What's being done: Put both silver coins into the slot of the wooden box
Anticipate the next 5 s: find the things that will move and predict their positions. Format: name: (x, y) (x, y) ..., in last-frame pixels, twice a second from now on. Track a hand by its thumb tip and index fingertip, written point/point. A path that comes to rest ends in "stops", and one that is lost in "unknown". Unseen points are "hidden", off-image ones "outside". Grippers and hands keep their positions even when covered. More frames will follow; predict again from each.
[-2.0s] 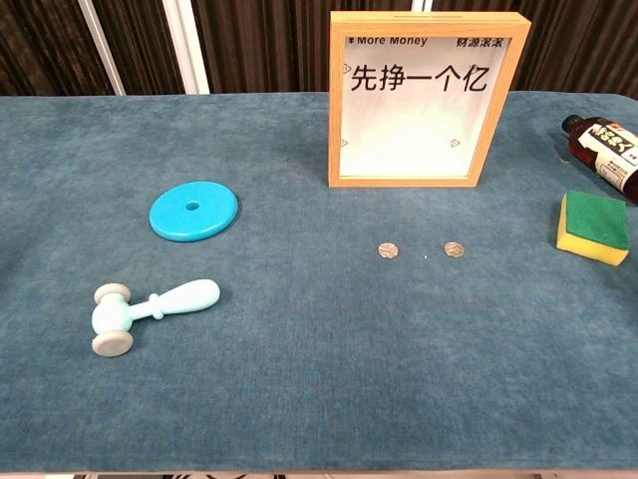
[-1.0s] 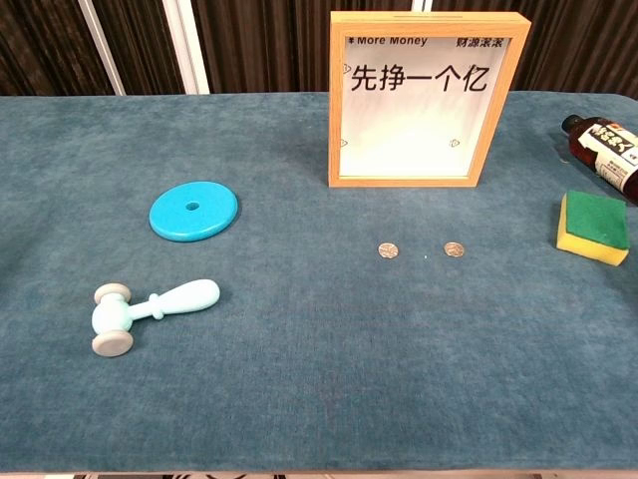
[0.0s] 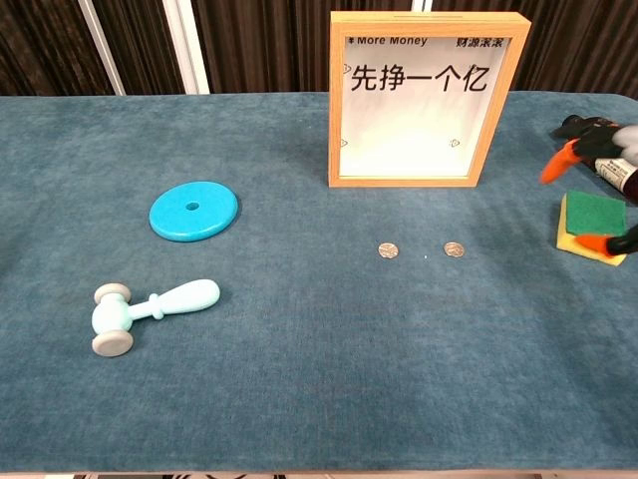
right hand: (577, 238)/(543, 181) (519, 254)/(493, 208) (485, 262)/(466, 229) (470, 266)/(456, 239) (469, 267)/(454, 241) (470, 268)/(456, 245) (465, 266)/(451, 244) (461, 265)/(445, 243) (457, 265)/(442, 242) (449, 259)/(445, 249) (451, 255)/(453, 248)

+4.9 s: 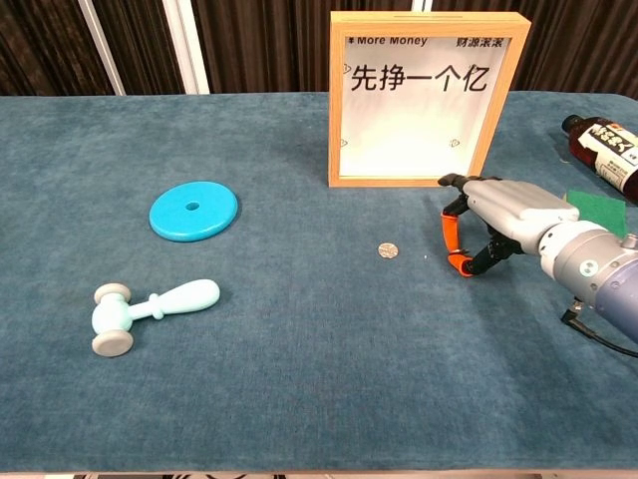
silver coin: (458, 251) (460, 242) (488, 155) hidden hidden hidden hidden (447, 2) (445, 4) (442, 7) (414, 95)
right hand: (451, 256)/(453, 249) (452, 247)/(455, 242) (483, 163)/(484, 153) outside outside outside outside (439, 2)/(446, 0) (436, 3)/(444, 1) (433, 2)/(442, 2) (435, 1)/(434, 7)

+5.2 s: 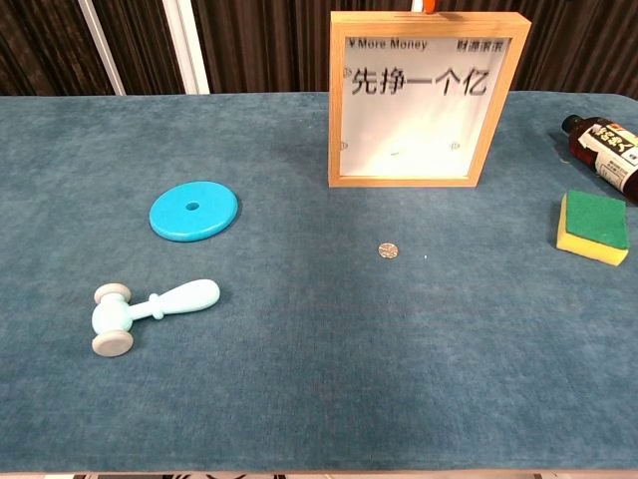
silver coin: (395, 153) (393, 169) stops
right hand: (437, 0)/(429, 11) outside (502, 25)/(480, 15) (510, 118)/(487, 91) (518, 200)/(496, 164) (493, 234)/(474, 193) (449, 253)/(432, 213) (409, 268)/(395, 233) (395, 263)/(383, 238) (397, 258)/(386, 241) (399, 258)/(389, 243)

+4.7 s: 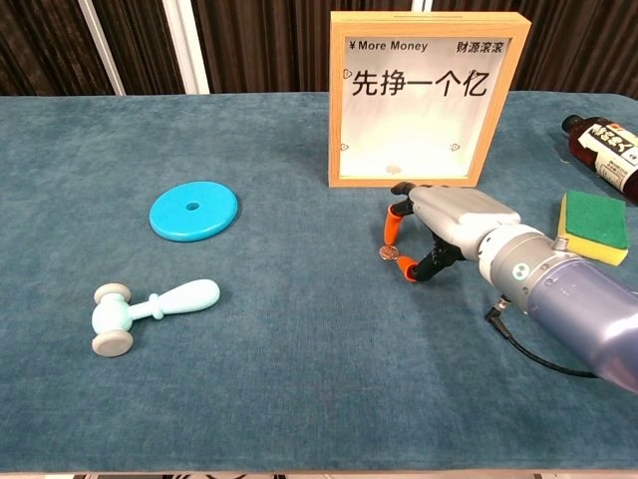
silver coin: (389, 252) (389, 252) (388, 254) (388, 255) (389, 255) (389, 249) (388, 247) (388, 248) (390, 243) (414, 189) (524, 36)
right hand: (399, 258)/(389, 243) (399, 257)/(389, 243) (396, 260)/(386, 246) (396, 262)/(386, 248) (397, 263)/(387, 249) (397, 263)/(387, 246) (394, 258)/(388, 244) (389, 256)/(387, 245) (388, 248)/(389, 240) (413, 194)/(414, 185) (521, 44)/(526, 30)

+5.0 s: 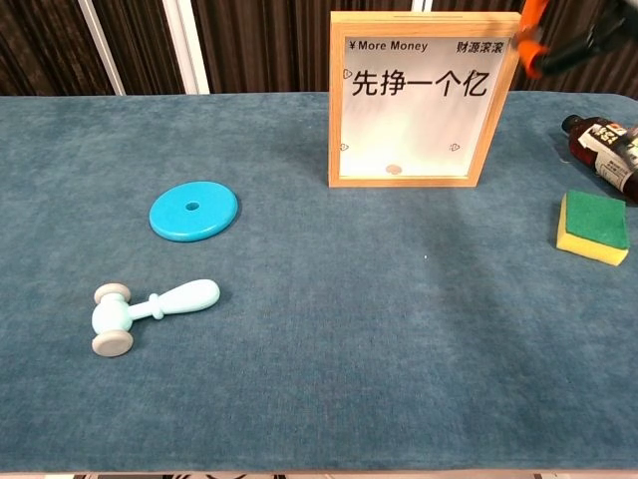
silver coin: (524, 36) hidden hidden (426, 3) (431, 4) (436, 5) (439, 6) stops
right hand: (521, 44)/(526, 30) (496, 0)/(499, 0) (453, 0)/(455, 0) (429, 2)/(431, 0) (430, 4)/(432, 0) (435, 5)/(437, 0) (437, 6)/(439, 0) stops

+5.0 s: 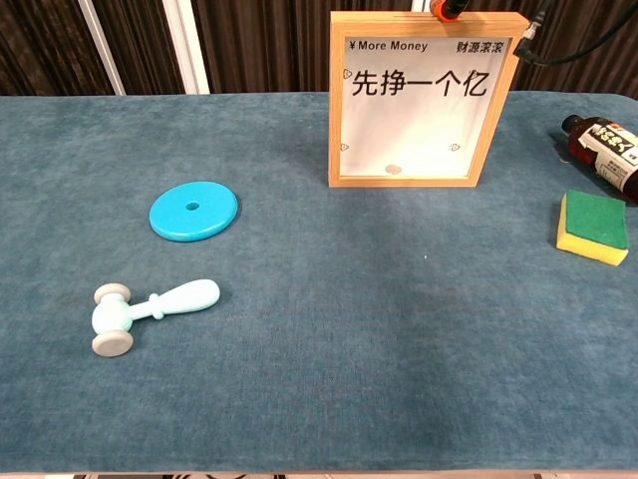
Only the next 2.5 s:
silver coin: (393, 169) (376, 168) (359, 168) (349, 170) stops
silver coin: (441, 9) (442, 104) (443, 164) (443, 168) stops
right hand: (437, 10)/(441, 3) (438, 8)/(436, 6) (439, 7)/(434, 7) outside (542, 1)/(523, 0) outside

